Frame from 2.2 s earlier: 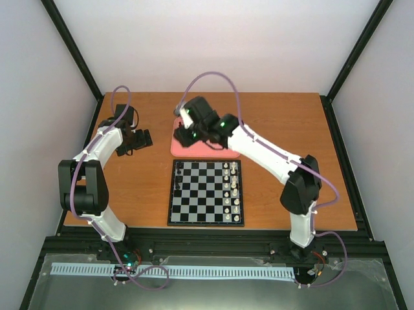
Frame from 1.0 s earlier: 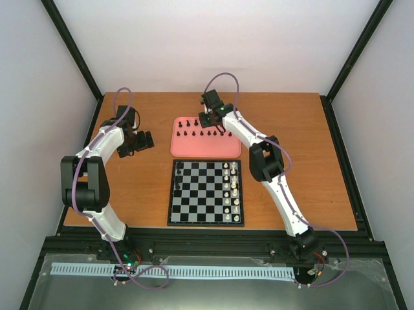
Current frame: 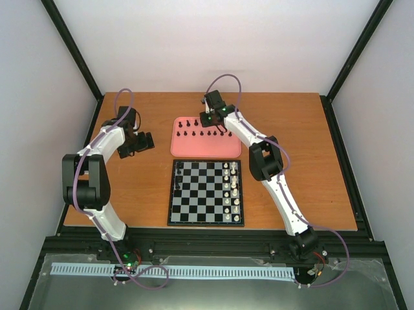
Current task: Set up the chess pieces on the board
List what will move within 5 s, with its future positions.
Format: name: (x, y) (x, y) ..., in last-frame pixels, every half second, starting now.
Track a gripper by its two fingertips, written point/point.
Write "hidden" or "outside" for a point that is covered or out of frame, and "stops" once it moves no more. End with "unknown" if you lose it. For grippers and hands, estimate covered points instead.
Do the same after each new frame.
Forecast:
robot's right gripper: (203, 121)/(207, 120) (204, 122)/(207, 121) (188, 138)/(191, 136) (177, 182)/(179, 180) (173, 188)/(176, 185) (173, 192)/(176, 190) (173, 193)/(175, 191) (174, 193)/(176, 190) (175, 191)/(177, 189) stops

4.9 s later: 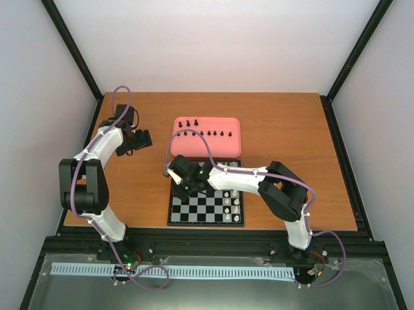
robot's right gripper: (174, 193)/(179, 187) (173, 193)/(179, 187) (174, 196)/(179, 189) (174, 196)/(179, 190) (175, 196)/(180, 189) (171, 196)/(179, 185) (177, 144)/(189, 135) (190, 121)/(201, 117) stops

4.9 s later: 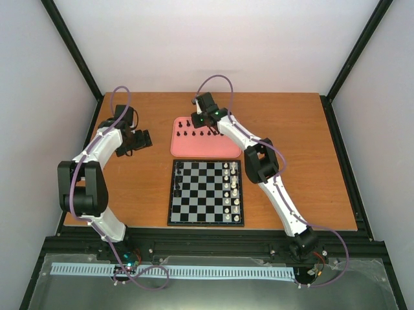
robot's right gripper: (193, 120)/(200, 118) (193, 121)/(199, 120) (195, 121)/(198, 121) (195, 108)/(198, 107) (187, 171)/(190, 169) (176, 194)/(178, 192) (172, 197)/(174, 195) (170, 198)/(172, 196) (174, 200)/(175, 198) stops

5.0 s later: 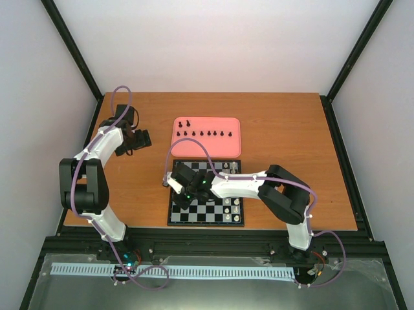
robot's right gripper: (173, 200)/(175, 197) (172, 203)/(177, 196) (171, 197)/(177, 188) (175, 139)/(188, 130) (184, 120)/(196, 115) (184, 126)/(195, 122) (184, 124)/(193, 121) (186, 122)/(193, 120) (186, 121)/(191, 119) (188, 120)/(190, 120) (188, 110)/(190, 110)

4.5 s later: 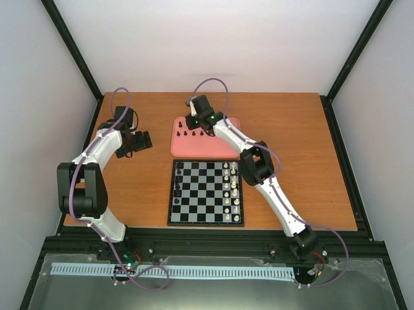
robot's right gripper: (188, 120)/(190, 120) (188, 109)/(190, 108) (185, 134)/(186, 133) (188, 170)/(190, 169) (176, 197)/(177, 196) (173, 202)/(174, 201) stops

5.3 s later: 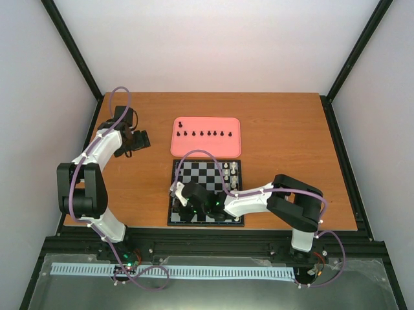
robot's left gripper: (124, 151)/(146, 144) (123, 151)/(145, 144) (124, 146)/(146, 140) (155, 97)/(176, 93) (179, 118)/(194, 117) (177, 120)/(190, 119) (177, 125)/(188, 124) (176, 126)/(184, 125) (180, 124)/(183, 124) (181, 122)/(182, 122) (173, 107)/(174, 107)
robot's right gripper: (173, 207)/(175, 204) (175, 213)/(182, 203) (179, 187)/(191, 174) (202, 153)/(225, 142) (218, 146)/(243, 140) (219, 150)/(243, 143) (220, 152)/(244, 146) stops

